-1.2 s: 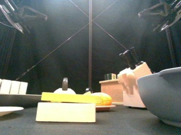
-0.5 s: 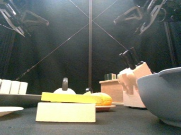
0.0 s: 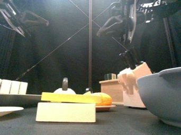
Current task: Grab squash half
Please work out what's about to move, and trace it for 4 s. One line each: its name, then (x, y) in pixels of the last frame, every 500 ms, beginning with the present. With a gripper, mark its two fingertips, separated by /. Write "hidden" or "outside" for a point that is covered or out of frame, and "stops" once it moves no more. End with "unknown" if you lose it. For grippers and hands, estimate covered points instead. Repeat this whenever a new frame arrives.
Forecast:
yellow toy corn: (98, 99) (98, 99) (98, 99) (98, 99) (99, 99) (99, 99) (101, 99) (103, 99) (104, 99)
small pink plate: (96, 108) (96, 108) (96, 108) (96, 108) (96, 108) (96, 108) (97, 108) (99, 108) (100, 108)
right gripper: (98, 35)/(120, 41) (87, 46)/(109, 48) (89, 66)/(106, 69) (91, 85)/(104, 88) (92, 96)/(106, 97) (93, 100)/(107, 101) (94, 103)/(107, 102) (95, 100)/(106, 100) (93, 90)/(105, 89)

